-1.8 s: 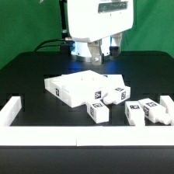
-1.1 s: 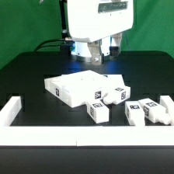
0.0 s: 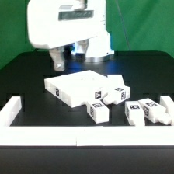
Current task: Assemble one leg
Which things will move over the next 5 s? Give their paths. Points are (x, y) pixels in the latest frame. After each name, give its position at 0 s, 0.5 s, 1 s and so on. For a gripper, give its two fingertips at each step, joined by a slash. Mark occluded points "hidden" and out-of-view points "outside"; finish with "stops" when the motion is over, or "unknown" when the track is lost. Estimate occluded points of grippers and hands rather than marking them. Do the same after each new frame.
white table leg: (97, 110) (97, 110) (97, 110) (97, 110) (97, 110) (97, 110) (94, 110) (73, 102) (40, 102) (42, 109) (42, 111)
gripper: (60, 70)/(76, 63) (69, 78)/(89, 70) (68, 80)/(89, 72) (83, 99)/(107, 90) (82, 101)/(107, 93) (87, 119)/(112, 111) (91, 118)/(108, 112) (69, 106)/(81, 102) (38, 107)/(49, 103) (39, 116)/(50, 112) (38, 113)/(65, 106)

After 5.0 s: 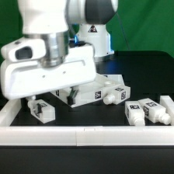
white table leg: (135, 113) (135, 113) (135, 113) (135, 113) (135, 113) (132, 113) (129, 109) (130, 90) (134, 80) (138, 71) (140, 68)
gripper: (38, 113)/(65, 106) (89, 97)/(119, 93) (94, 104)/(124, 100) (112, 112)/(142, 108) (115, 117)/(145, 113) (117, 118)/(142, 115) (123, 117)/(136, 116) (128, 84)/(141, 83) (135, 80)/(147, 79) (132, 68)/(143, 67) (136, 68)/(147, 68)

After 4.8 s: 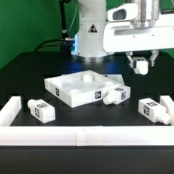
white table leg: (140, 66) (140, 72) (140, 78) (139, 83) stops
gripper: (136, 68)/(147, 67) (132, 79)/(142, 79) (134, 85)/(144, 85) (131, 85)/(150, 84) (129, 74)/(154, 72) (130, 76)/(155, 74) (135, 87)/(162, 83) (132, 92)/(159, 88) (129, 106)/(156, 102) (129, 106)/(154, 102) (127, 109)/(152, 105)

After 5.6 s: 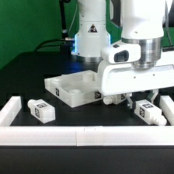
white table leg: (150, 113) (151, 103) (156, 79) (152, 72) (154, 69) (160, 74) (159, 83) (158, 83) stops
gripper: (134, 108)/(145, 106) (135, 98)/(146, 97) (144, 75)/(155, 74) (144, 67)/(155, 67) (146, 64)/(157, 65) (155, 71)/(165, 71) (152, 78)/(161, 79) (150, 79)/(159, 79) (139, 64)/(162, 64) (132, 61)/(156, 60) (119, 62)/(144, 60)

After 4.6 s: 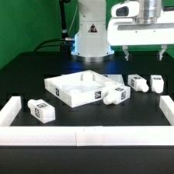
white table leg: (117, 95) (117, 95) (117, 95) (117, 95) (117, 95) (117, 95) (117, 95) (117, 95) (119, 95) (122, 89) (124, 72)
gripper: (132, 61)/(156, 60) (115, 63)/(141, 61) (114, 62)/(141, 60) (109, 77)/(135, 79) (107, 80)/(133, 82) (104, 90)/(129, 94) (106, 93)/(131, 96) (106, 95)/(130, 98) (111, 96)/(126, 97) (115, 93)/(126, 94) (117, 71)/(129, 71)

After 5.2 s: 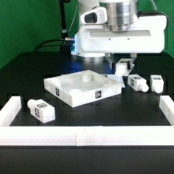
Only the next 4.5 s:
white table leg: (123, 67) (122, 69) (118, 66) (117, 65) (117, 70) (119, 78) stops
gripper: (116, 69)/(127, 69) (115, 70)/(126, 70) (111, 65)/(121, 65) (111, 65)/(121, 65) (110, 72)/(119, 73) (113, 78)/(123, 79) (109, 77)/(127, 78) (98, 65)/(120, 64) (91, 66)/(115, 64) (76, 70)/(99, 68)

